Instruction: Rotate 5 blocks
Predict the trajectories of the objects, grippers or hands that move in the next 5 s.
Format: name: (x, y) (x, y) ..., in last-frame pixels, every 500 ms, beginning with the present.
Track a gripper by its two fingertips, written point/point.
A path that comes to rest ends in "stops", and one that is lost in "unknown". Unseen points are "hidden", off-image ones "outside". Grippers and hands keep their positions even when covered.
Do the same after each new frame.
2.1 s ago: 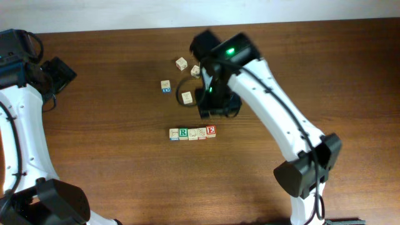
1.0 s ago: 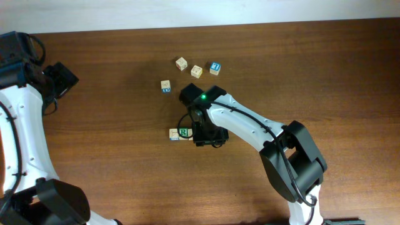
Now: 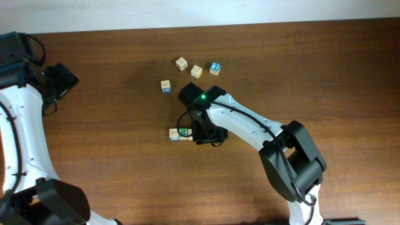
robot's left gripper: (45, 108)/(71, 83) (45, 108)/(71, 84) (45, 108)/(71, 84) (45, 108)/(71, 84) (45, 109)/(71, 84) (45, 109)/(71, 84) (54, 110)/(75, 91) (103, 98)/(113, 93) (136, 114)/(136, 114) (157, 127)/(157, 127) (164, 134)/(164, 134)
robot's right gripper: (203, 143)/(214, 142) (204, 145)/(215, 144) (203, 144)/(214, 142) (203, 143)/(213, 142) (202, 143)/(213, 142) (203, 141)/(214, 140) (196, 119)/(210, 118) (229, 94)/(242, 95) (228, 124)/(229, 124) (224, 133)/(224, 133) (223, 133)/(223, 133)

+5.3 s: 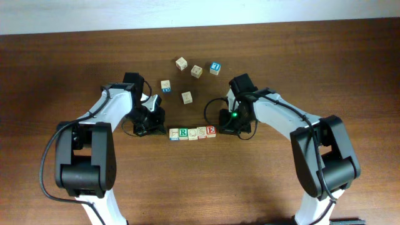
wooden block with blue side: (174, 134) (176, 133) (178, 131) (181, 133) stops
green R block: (183, 134) (185, 132) (187, 131) (191, 132) stops
plain wooden picture block: (193, 134) (195, 133) (196, 132) (200, 133) stops
wooden block with red side: (202, 133) (204, 132) (205, 131) (209, 132) stops
red E block: (211, 131) (213, 131) (214, 131) (218, 131) stops
robot's left gripper: (166, 132)/(166, 132) (172, 132)/(172, 132) (167, 132)/(172, 131) (160, 135)/(177, 132) (158, 135)/(176, 132) (138, 133)/(160, 131) (110, 111)/(135, 103) stops
robot's right gripper: (221, 132)/(221, 132) (219, 133)/(219, 133) (219, 134)/(223, 134) (225, 129)/(231, 130) (230, 132)/(236, 132) (231, 118)/(239, 118) (192, 113)/(200, 111) (192, 118)/(199, 116) (190, 124)/(198, 122) stops

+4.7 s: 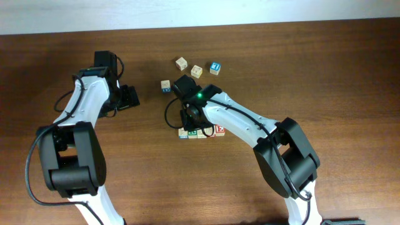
robot's left gripper: (108, 112)/(134, 104) (108, 112)/(134, 104) (108, 112)/(134, 104) (108, 112)/(134, 104) (108, 112)/(134, 104) (108, 112)/(134, 104) (108, 112)/(134, 104) (108, 112)/(134, 104) (108, 111)/(134, 103) (137, 110)/(139, 109) (161, 123)/(161, 123)
robot's right gripper: (192, 126)/(199, 124) (188, 116)/(202, 113) (208, 117)/(216, 115) (209, 118)/(217, 117) (210, 121)/(218, 120) (210, 122)/(218, 121) (210, 123)/(218, 122) (210, 124)/(218, 122) (211, 113)/(221, 112) (239, 98)/(245, 99) (237, 123)/(237, 123)

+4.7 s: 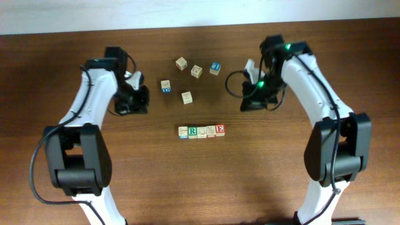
robot's left gripper: (148, 112)/(148, 112) (169, 126)/(169, 126) (177, 132)/(177, 132) (161, 120)/(161, 120) (172, 130)/(172, 130) (175, 130)/(175, 130) stops
robot's right gripper: (241, 111)/(241, 111) (232, 129)/(232, 129) (230, 130)/(230, 130) (246, 113)/(246, 113) (232, 124)/(232, 124) (232, 125)/(232, 125) (233, 126)/(233, 126) (229, 128)/(229, 128) (228, 129)/(228, 129) stops

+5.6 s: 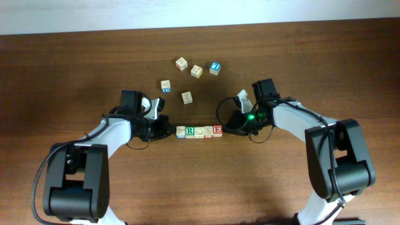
wooden block with blue side: (181, 132) (181, 132) (180, 132) (179, 131) (179, 131) (179, 131) (176, 131) (174, 130) (171, 130) stops
green R block: (190, 132) (190, 132) (189, 132) (188, 131) (189, 131) (188, 131) (186, 131) (182, 130) (179, 129) (177, 128) (176, 128)
plain wooden picture block: (199, 132) (199, 132) (199, 131) (198, 131) (198, 131) (198, 131) (195, 130) (191, 129) (188, 128) (186, 127) (184, 127)
wooden block with red side: (208, 131) (208, 131) (207, 131) (207, 130) (208, 131) (207, 131) (204, 129) (200, 128) (197, 127) (195, 125) (193, 125)
red E block: (217, 131) (217, 131) (217, 130) (216, 129) (216, 129) (216, 130) (213, 128) (210, 126) (207, 125) (204, 123) (203, 122)
robot's left gripper: (175, 131)/(175, 131) (176, 130)/(176, 130) (175, 130)/(175, 130) (174, 130)/(174, 130) (175, 130)/(175, 130) (175, 130)/(175, 130) (172, 130)/(172, 130) (170, 130)/(170, 130) (169, 130)/(169, 130) stops
robot's right gripper: (223, 131)/(223, 131) (223, 131)/(224, 131) (223, 128)/(223, 128) (221, 128)/(221, 128) (222, 130)/(222, 130) (222, 130)/(222, 130) (218, 128)/(218, 128) (215, 126)/(215, 126) (213, 125)/(213, 125) (210, 123)/(210, 123) (208, 122)/(208, 122)

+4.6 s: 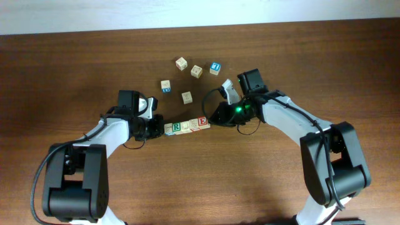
wooden block with blue side: (169, 129) (168, 129) (168, 129) (166, 128) (172, 131) (177, 134) (181, 136) stops
wooden block with red side: (194, 125) (193, 124) (193, 124) (189, 122) (185, 124) (181, 126) stops
red E block: (204, 122) (202, 122) (202, 121) (199, 119) hidden hidden hidden hidden (177, 120) stops
robot's left gripper: (167, 130)/(167, 130) (166, 130)/(166, 130) (166, 130)/(166, 130) (165, 129)/(165, 129) (172, 129)/(172, 129) (176, 130)/(176, 130) (175, 129)/(175, 129) (173, 128)/(173, 128) (159, 125)/(159, 125) stops
robot's right gripper: (208, 122)/(209, 122) (207, 122)/(207, 122) (206, 121)/(206, 121) (203, 119)/(203, 119) (179, 130)/(179, 130) (178, 131)/(178, 131) (178, 126)/(178, 126) (178, 122)/(178, 122) stops

